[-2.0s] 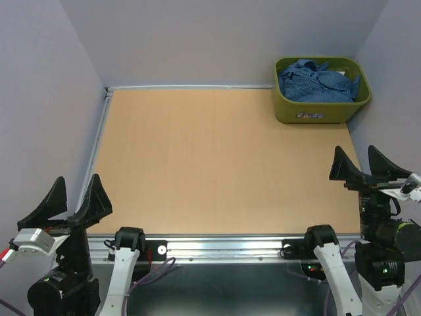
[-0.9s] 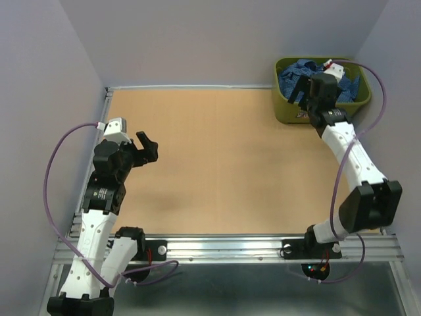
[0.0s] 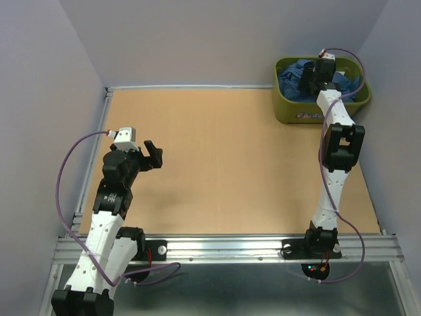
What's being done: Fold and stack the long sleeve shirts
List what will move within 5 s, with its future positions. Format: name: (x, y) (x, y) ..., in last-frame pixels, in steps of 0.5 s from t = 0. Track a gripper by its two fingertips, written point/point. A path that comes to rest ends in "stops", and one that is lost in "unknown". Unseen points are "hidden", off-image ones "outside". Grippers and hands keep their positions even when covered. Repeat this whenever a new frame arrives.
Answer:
blue checked long sleeve shirt: (316, 83) (314, 80) (308, 45) (216, 113) (196, 156) (196, 164) (196, 164) (196, 164) (194, 163) (193, 166) (191, 169)
robot's left gripper: (139, 151)/(161, 149) (140, 149)/(162, 148) (136, 148)/(159, 147) (131, 147)/(154, 146) (127, 150)/(151, 147) (129, 150)/(152, 147) (131, 150)/(154, 147) (131, 149)/(154, 147) (131, 149)/(154, 147) (128, 148)/(152, 146) (138, 150)/(159, 145)
robot's right gripper: (303, 86)/(316, 89) (310, 72)/(310, 72) outside (220, 43)/(220, 43) (219, 139)/(237, 129) (254, 130)/(274, 123) (253, 126)/(268, 112) (260, 119)/(260, 119) (223, 114)/(223, 114) (210, 128)/(210, 128) (247, 116)/(269, 109)

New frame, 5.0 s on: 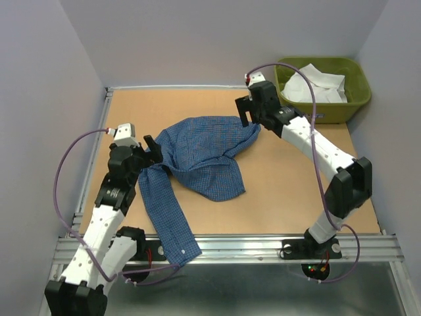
blue checked long sleeve shirt: (191, 169) (191, 169) (191, 169) (191, 169) (191, 170) (189, 170) (189, 152) (191, 109) (187, 87) (178, 84) (182, 72)
robot's left gripper: (138, 150)/(159, 145) (142, 155)/(160, 146) (132, 166)/(147, 154) (142, 159)/(150, 153) (152, 158)/(152, 158) (145, 158)/(145, 158) (141, 152)/(141, 152) (122, 77)/(122, 77) (110, 52)/(110, 52) (88, 22)/(88, 22) (104, 17)/(104, 17)
robot's right gripper: (247, 116)/(269, 109) (237, 164)/(255, 158) (230, 177)/(246, 167) (220, 185)/(233, 171) (211, 179)/(221, 163) (209, 173)/(216, 159) (214, 163)/(214, 163) (250, 79)/(250, 79) (266, 42)/(266, 42) (272, 19)/(272, 19) (259, 21)/(259, 21)

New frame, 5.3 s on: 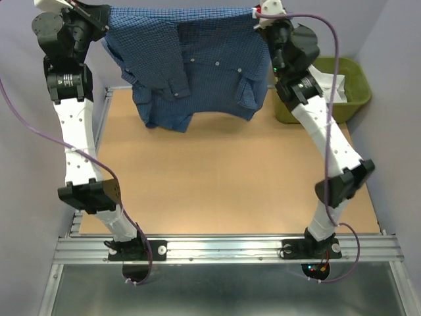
blue checked long sleeve shirt: (186, 63) (189, 118) (191, 138) (191, 139) (191, 140) (191, 140) (191, 140) (191, 140) (189, 156) (187, 161) (187, 162)
robot's left gripper: (105, 6)/(105, 6) (126, 109)/(126, 109) (133, 139)/(133, 139) (136, 155)/(141, 151) (120, 155)/(138, 144) (119, 159)/(137, 148) (117, 161)/(136, 150) (116, 160)/(135, 149) (116, 160)/(135, 148) (132, 159)/(151, 150) (160, 144)/(179, 140)
robot's right gripper: (278, 5)/(278, 5) (269, 100)/(269, 100) (259, 137)/(260, 137) (246, 151)/(260, 144) (200, 193)/(206, 175) (187, 203)/(189, 187) (187, 194)/(187, 194) (171, 155)/(171, 155) (184, 202)/(185, 197) (215, 164)/(226, 153) (224, 152)/(239, 148)

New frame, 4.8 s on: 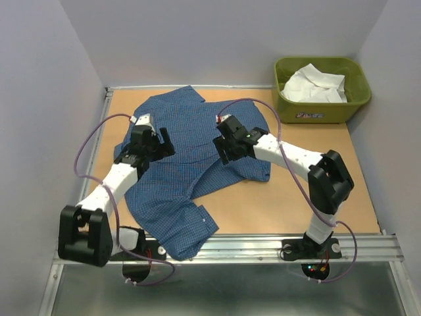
blue checked long sleeve shirt: (187, 162) (187, 162) (187, 162) (187, 162) (187, 162) (187, 162) (187, 162) (187, 162) (190, 166) (197, 171) (197, 170)
robot's left gripper: (153, 152)/(172, 147) (162, 143)/(181, 139) (163, 146)/(181, 142) (163, 146)/(181, 141) (163, 146)/(181, 141) (164, 146)/(182, 142) (164, 146)/(182, 142) (164, 146)/(182, 142) (163, 146)/(181, 142) (163, 145)/(181, 141) (152, 152)/(171, 146)
robot's right gripper: (226, 158)/(240, 152) (223, 149)/(236, 147) (226, 151)/(237, 150) (234, 150)/(234, 150) (235, 155)/(241, 155) (223, 147)/(239, 148) (230, 155)/(241, 156) (237, 156)/(237, 156) (237, 188)/(237, 188) (260, 215)/(276, 217) (259, 194)/(276, 199)

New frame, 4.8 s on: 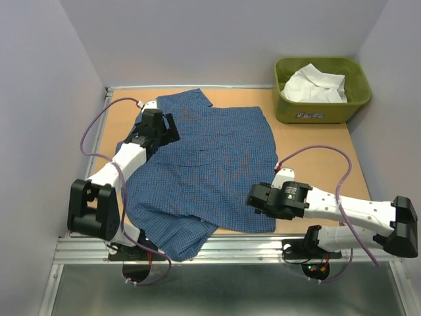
blue checked long sleeve shirt: (197, 172) (197, 168) (196, 164) (195, 159) stops
robot's left gripper: (156, 140)/(176, 135) (140, 162)/(158, 154) (137, 167)/(154, 157) (139, 149)/(155, 139) (133, 150)/(149, 139) (143, 183)/(153, 176) (138, 183)/(148, 175) (126, 186)/(137, 174) (132, 195)/(141, 182) (140, 190)/(140, 190) (139, 188)/(139, 188)
robot's right gripper: (262, 206)/(280, 209) (260, 176)/(273, 179) (262, 163)/(270, 165) (260, 140)/(268, 141) (255, 140)/(268, 142) (259, 164)/(271, 166) (264, 160)/(276, 162) (264, 149)/(284, 155) (264, 157)/(284, 163) (267, 162)/(287, 169) (273, 177)/(290, 185)

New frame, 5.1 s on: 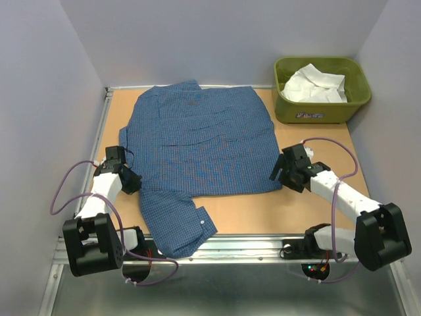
blue checked long sleeve shirt: (197, 156) (197, 156) (196, 156) (196, 156) (195, 155) (193, 151) (191, 147) stops
robot's left gripper: (139, 188)/(139, 188) (138, 186)/(138, 186) (137, 185)/(137, 185) (137, 185)/(137, 185) (136, 184)/(136, 184) (129, 182)/(129, 182) (127, 165)/(127, 165) (128, 152)/(128, 152) (132, 154)/(132, 154) (128, 148)/(134, 143) (116, 142)/(133, 128)
robot's right gripper: (273, 178)/(290, 186) (273, 183)/(286, 190) (272, 183)/(281, 188) (271, 183)/(280, 188) (274, 190)/(274, 190) (280, 188)/(280, 188) (274, 158)/(274, 158) (270, 148)/(270, 148) (268, 149)/(268, 149) (263, 140)/(274, 142) (246, 144)/(260, 142)

